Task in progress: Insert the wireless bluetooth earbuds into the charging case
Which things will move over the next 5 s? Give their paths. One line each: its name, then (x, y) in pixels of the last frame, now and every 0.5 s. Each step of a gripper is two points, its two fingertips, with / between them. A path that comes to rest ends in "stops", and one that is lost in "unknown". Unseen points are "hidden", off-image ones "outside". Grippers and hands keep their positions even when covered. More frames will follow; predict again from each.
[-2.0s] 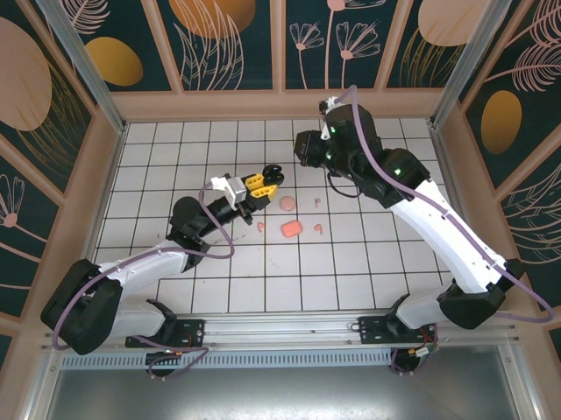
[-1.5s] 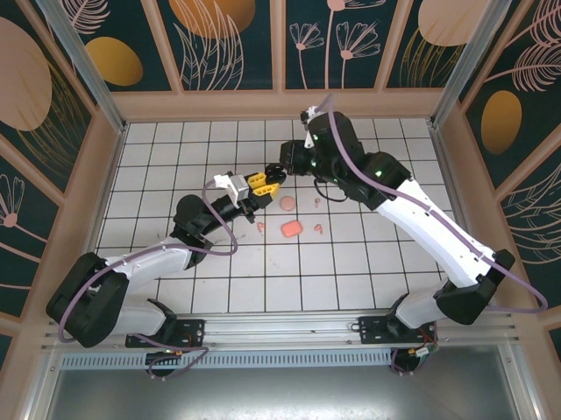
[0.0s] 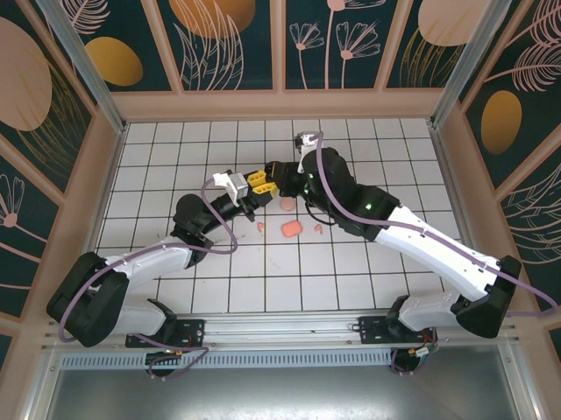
black round charging case: (274, 172) hidden hidden (279, 179) (283, 186) (279, 182) (264, 187) (237, 194) (232, 198) (225, 199) (222, 199)
robot's left gripper: (274, 177)/(277, 181) (275, 178)/(277, 182) (274, 177)/(277, 181) (278, 184)/(280, 189) (281, 191)/(283, 195) (277, 185)/(280, 189) (262, 192)/(265, 193) (235, 198)/(239, 198) (233, 203)/(236, 202) (221, 203)/(229, 202) (201, 186)/(215, 184)
robot's right gripper: (277, 166)/(282, 166) (275, 169)/(285, 169) (286, 145)/(307, 145) (276, 145)/(279, 145) (276, 172)/(277, 172) (309, 174)/(314, 175) (321, 210)/(331, 212) (310, 210)/(320, 212) (309, 209)/(319, 211) (305, 209)/(322, 211) (303, 210)/(323, 211)

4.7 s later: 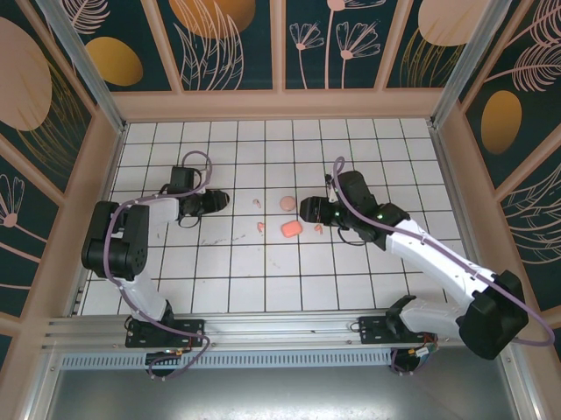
coral pink charging case: (291, 228) (291, 228) (291, 228) (291, 228) (291, 228) (291, 228) (291, 228) hidden (290, 182) stops
robot's left gripper: (213, 203)/(224, 201) (192, 174)/(216, 170) (154, 155)/(184, 144) (137, 156)/(167, 141) (145, 160)/(175, 147) (156, 162)/(183, 149) (174, 183)/(196, 171) (210, 197)/(229, 191) (250, 202)/(262, 201) (279, 190)/(285, 191) (287, 184)/(292, 185)
robot's right gripper: (304, 208)/(322, 210) (301, 213)/(321, 213) (294, 224)/(314, 221) (286, 228)/(307, 222) (284, 230)/(304, 224) (284, 232)/(303, 226) (285, 230)/(301, 226) (286, 200)/(302, 203) (285, 172)/(296, 184) (284, 173)/(294, 186) (285, 177)/(294, 190)

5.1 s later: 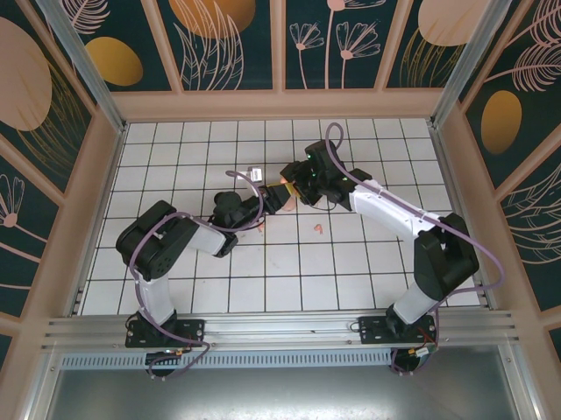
robot's left gripper: (288, 184)/(292, 185) (290, 185)/(291, 185) (289, 184)/(291, 185) (281, 182)/(282, 183) (287, 195)/(288, 196) (286, 194)/(287, 195) (288, 197)/(289, 198) (287, 190)/(288, 191) stops
robot's right gripper: (285, 176)/(294, 190) (286, 176)/(295, 189) (306, 162)/(318, 181) (317, 189)/(333, 194) (298, 197)/(313, 195) (295, 191)/(307, 189) (306, 189)/(316, 188) (303, 194)/(309, 195) (303, 185)/(306, 187) (300, 184)/(303, 186) (299, 185)/(301, 186)

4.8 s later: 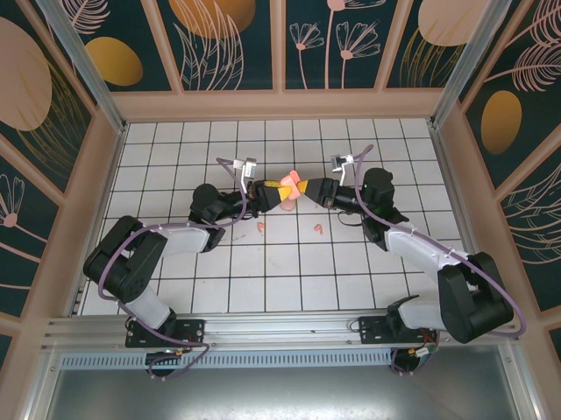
coral pink charging case: (291, 185) (292, 180) (294, 171) (298, 165) (299, 176) (300, 188) (295, 191) (290, 192) (290, 192) (281, 184) (246, 163)
robot's left gripper: (290, 188)/(290, 189) (290, 186)/(290, 187) (290, 179)/(292, 185) (276, 172)/(287, 181) (273, 160)/(286, 176) (281, 180)/(286, 191) (284, 188)/(287, 198) (285, 189)/(287, 198) (285, 193)/(286, 198) (284, 197)/(285, 199) (243, 164)/(247, 166)
robot's right gripper: (299, 185)/(301, 187) (300, 184)/(300, 184) (299, 173)/(299, 173) (311, 163)/(311, 163) (315, 183)/(315, 183) (312, 189)/(313, 189) (301, 187)/(301, 187) (299, 189)/(299, 189) (299, 189)/(299, 189) (295, 188)/(306, 184) (297, 201)/(312, 201)

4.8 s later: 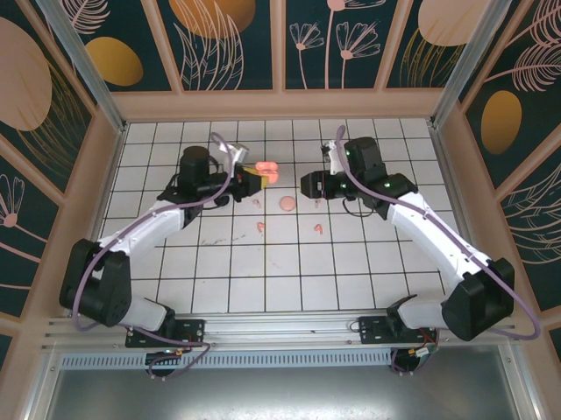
coral pink charging case: (266, 172) (216, 149) (198, 155) (193, 155) (192, 156) (191, 156) (190, 156) (206, 165) (222, 174) (238, 183) (251, 169)
robot's left gripper: (264, 176)/(267, 178) (217, 155)/(221, 155) (199, 161)/(204, 160) (194, 160)/(199, 159) (193, 161)/(198, 160) (192, 162)/(197, 161) (192, 161)/(196, 161) (196, 161)/(201, 161) (216, 167)/(220, 169) (238, 188)/(242, 192) (251, 174)/(256, 177)
robot's right gripper: (301, 185)/(315, 183) (279, 222)/(296, 224) (263, 218)/(279, 223) (255, 217)/(269, 221) (254, 222)/(266, 225) (255, 222)/(265, 225) (259, 224)/(266, 225) (264, 217)/(271, 218) (283, 183)/(290, 185) (289, 151)/(295, 152) (280, 157)/(285, 156)

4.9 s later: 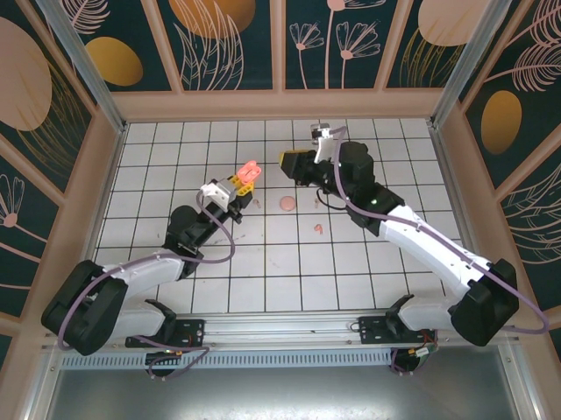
coral pink charging case: (249, 172) (260, 154) (262, 152) (264, 154) (266, 155) (268, 156) (269, 157) (270, 157) (271, 157) stops
robot's left gripper: (248, 178)/(252, 182) (260, 160)/(264, 164) (262, 158)/(267, 161) (264, 160)/(269, 164) (267, 162)/(271, 165) (268, 161)/(272, 164) (270, 162)/(274, 166) (270, 163)/(274, 166) (271, 163)/(275, 166) (274, 163)/(277, 166) (275, 163)/(279, 167)
robot's right gripper: (281, 155)/(286, 154) (269, 157)/(273, 154) (263, 155)/(267, 152) (262, 155)/(266, 153) (264, 153)/(268, 152) (266, 152)/(269, 151) (268, 156)/(270, 155) (267, 156)/(270, 155) (268, 156)/(271, 155) (269, 159)/(272, 158) (272, 160)/(275, 158)

